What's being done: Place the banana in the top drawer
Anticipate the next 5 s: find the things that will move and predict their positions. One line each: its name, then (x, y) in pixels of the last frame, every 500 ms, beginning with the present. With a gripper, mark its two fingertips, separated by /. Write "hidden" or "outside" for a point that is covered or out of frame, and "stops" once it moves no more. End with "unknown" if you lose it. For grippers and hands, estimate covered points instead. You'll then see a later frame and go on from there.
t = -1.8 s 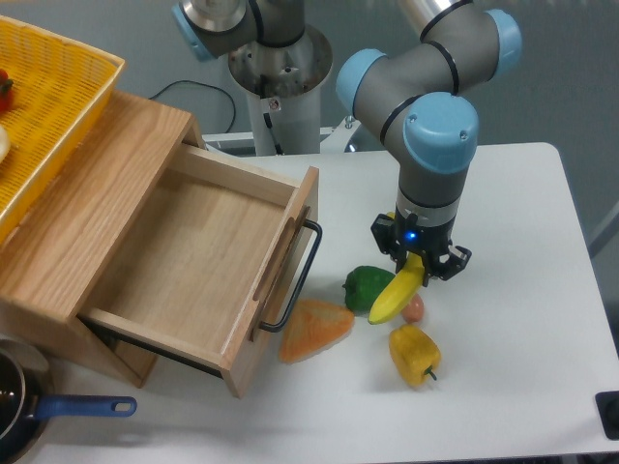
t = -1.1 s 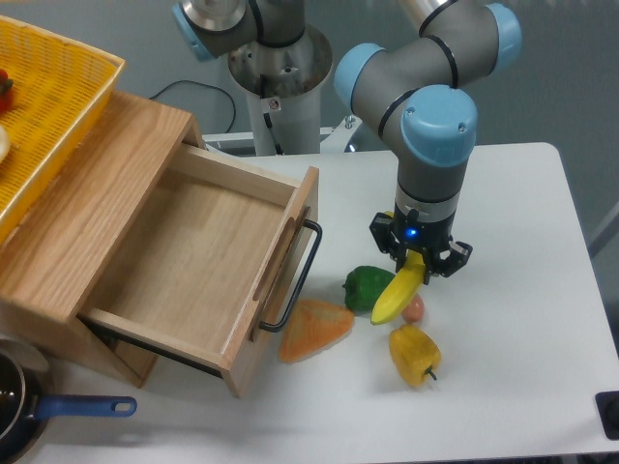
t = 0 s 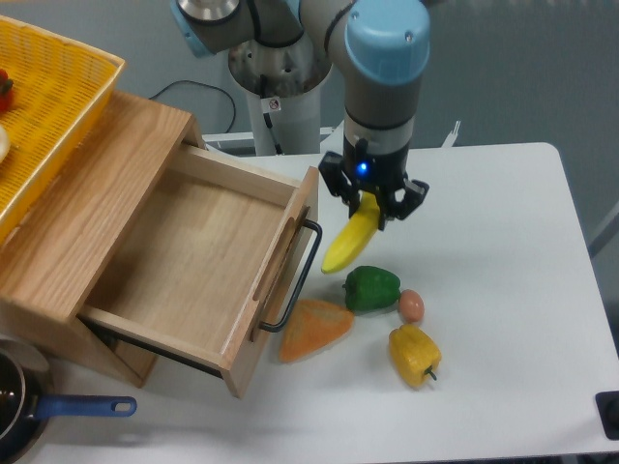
yellow banana: (359, 216) (331, 181) (303, 162) (274, 171) (247, 192) (227, 209) (221, 219) (215, 229) (213, 232) (211, 234) (205, 235)
gripper: (379, 222)/(356, 214) (355, 186)/(331, 177) (324, 167)/(300, 157) (298, 176)/(273, 167) (267, 202)/(241, 193) (246, 215)/(220, 205) (240, 229)/(213, 221) (239, 233)/(211, 224) (238, 237)/(210, 227) (236, 237)/(208, 228) (230, 238)/(203, 229)

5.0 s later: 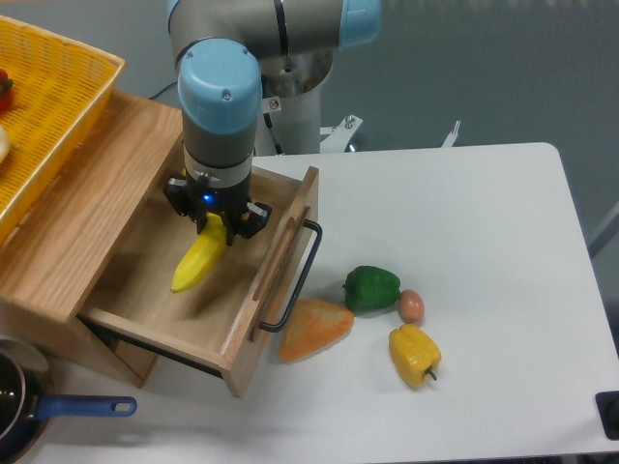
yellow banana: (205, 235) (199, 238) (196, 239) (193, 240) (190, 242) (188, 243) stops
gripper: (230, 238)/(203, 229) (225, 241)/(198, 231) (221, 243)/(194, 233) (221, 243)/(194, 233) (218, 244)/(190, 234) (215, 248)/(185, 237) (217, 249)/(183, 235) (225, 249)/(177, 230) (235, 248)/(178, 227) (243, 249)/(185, 228) (251, 236)/(192, 215)

